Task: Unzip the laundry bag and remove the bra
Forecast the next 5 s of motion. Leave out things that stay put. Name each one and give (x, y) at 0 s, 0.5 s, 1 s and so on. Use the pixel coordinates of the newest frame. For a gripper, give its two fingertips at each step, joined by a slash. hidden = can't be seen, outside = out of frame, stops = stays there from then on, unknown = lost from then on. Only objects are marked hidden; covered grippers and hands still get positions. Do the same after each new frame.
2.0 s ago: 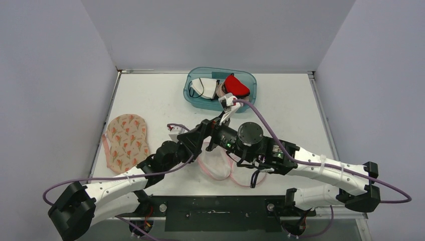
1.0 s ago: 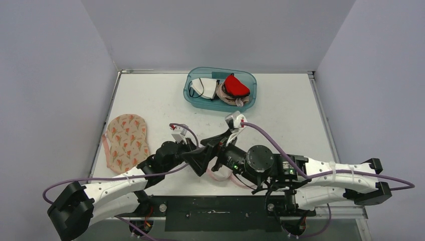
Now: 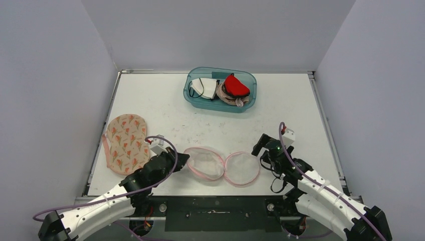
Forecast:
pink-trimmed white mesh laundry bag: (222, 166) (222, 166) (219, 160) (226, 127) (226, 141) (228, 145) stops
robot's left gripper: (188, 155)/(188, 155) (187, 154)/(188, 153) (187, 154)/(188, 153) (190, 136)/(191, 136) (197, 146)/(198, 146) (191, 151)/(198, 150) (191, 141)/(207, 144) (193, 160)/(205, 163) (198, 162)/(199, 162) (210, 137)/(211, 137) (210, 148)/(211, 148)
robot's right gripper: (254, 147)/(272, 155) (249, 160)/(260, 166) (254, 146)/(255, 146) (262, 102)/(265, 102) (257, 113)/(259, 113) (253, 122)/(255, 121) (249, 122)/(251, 121) (247, 123)/(249, 122) (247, 123)/(250, 122) (258, 105)/(261, 105) (251, 116)/(253, 116)

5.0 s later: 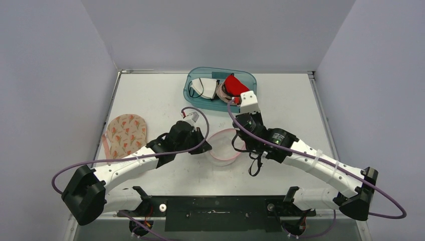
pink-trimmed white mesh laundry bag: (230, 144) (224, 146) (219, 149) stops
robot's left gripper: (210, 147)/(211, 147) (207, 149)/(208, 149) (204, 152)/(205, 151) (203, 153)/(204, 153) (201, 154)/(202, 153) (198, 154)/(201, 153) (192, 151)/(199, 149) (198, 146)/(207, 144) stops
robot's right gripper: (249, 117)/(252, 116) (228, 125)/(230, 124) (217, 137)/(219, 136) (207, 144)/(209, 144) (202, 150)/(206, 149) (200, 151)/(207, 149) (212, 141)/(225, 137) (223, 141)/(237, 138) stops

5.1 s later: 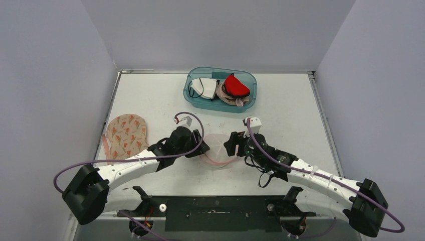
pink-trimmed white mesh laundry bag: (218, 150) (218, 150) (215, 150) (212, 151) (211, 152) (207, 153) (206, 153) (206, 152) stops
robot's left gripper: (201, 150)/(208, 148) (207, 148)/(208, 147) (207, 144)/(208, 144) (199, 149)/(200, 149) (193, 152)/(194, 152) (190, 155)/(191, 155) (189, 155)/(191, 155) (180, 155)/(193, 152) (182, 157)/(192, 156) (187, 155)/(192, 154) (187, 156)/(188, 156)
robot's right gripper: (225, 144)/(239, 140) (225, 144)/(239, 140) (225, 143)/(239, 140) (224, 144)/(238, 141) (225, 145)/(237, 146) (220, 148)/(228, 150) (220, 149)/(222, 149) (220, 149)/(222, 150) (219, 150)/(220, 150) (214, 149)/(219, 150) (213, 148)/(226, 147)

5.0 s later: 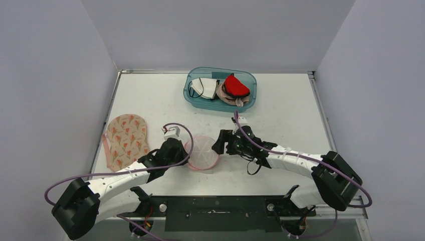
robot's left gripper: (188, 156)/(188, 156) (188, 157)/(189, 157) (189, 157)/(190, 157) (181, 155)/(194, 153) (184, 156)/(194, 154) (186, 154)/(192, 153) (186, 154)/(192, 153) (187, 145)/(196, 144) (178, 149)/(190, 147) (181, 142)/(191, 141) (192, 149)/(195, 148)
robot's right gripper: (213, 147)/(226, 146) (214, 148)/(224, 149) (215, 151)/(216, 151) (220, 150)/(221, 149) (213, 151)/(222, 149) (213, 153)/(224, 153) (212, 156)/(216, 156) (208, 153)/(217, 153) (208, 153)/(217, 153) (209, 151)/(221, 150) (210, 150)/(222, 149)

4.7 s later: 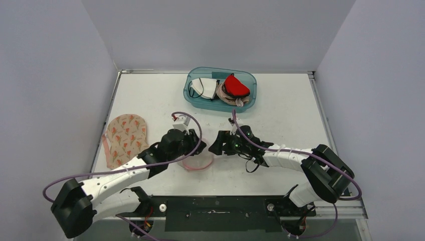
pink-trimmed white mesh laundry bag: (196, 152) (193, 151) (192, 151) (194, 148) (215, 146) (222, 150) (221, 148) (221, 146) (221, 142) (221, 140) (220, 144)
robot's left gripper: (201, 144)/(205, 144) (183, 151)/(185, 150) (182, 151)/(184, 150) (181, 151)/(184, 150) (182, 149)/(189, 146) (198, 140)/(208, 141) (201, 147)/(202, 147) (201, 145)/(202, 145) (202, 141)/(203, 141) (203, 147)/(204, 147) (206, 149)/(207, 149)
robot's right gripper: (210, 149)/(221, 148) (209, 149)/(220, 148) (200, 151)/(210, 152) (200, 152)/(201, 152) (224, 148)/(226, 148) (231, 153)/(232, 152) (231, 152)/(233, 151) (230, 150)/(231, 150) (226, 151)/(227, 150) (229, 143)/(230, 143) (227, 150)/(228, 151)

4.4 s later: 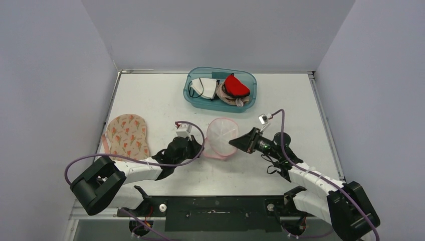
pink-trimmed white mesh laundry bag: (221, 139) (220, 143) (219, 147) (220, 150) stops
robot's left gripper: (203, 147)/(203, 147) (206, 148)/(207, 148) (196, 147)/(207, 146) (202, 145)/(211, 144) (196, 147)/(205, 145) (200, 148)/(202, 148) (206, 148)/(207, 148) (207, 148)/(207, 148) (198, 149)/(205, 147) (188, 149)/(198, 147) (206, 138)/(212, 137)
robot's right gripper: (230, 142)/(231, 142) (228, 149)/(228, 150) (228, 150)/(228, 151) (227, 151)/(232, 153) (230, 149)/(240, 152) (236, 150)/(242, 151) (232, 150)/(235, 150) (226, 152)/(237, 152) (228, 153)/(240, 152) (228, 153)/(242, 151) (228, 144)/(233, 143)

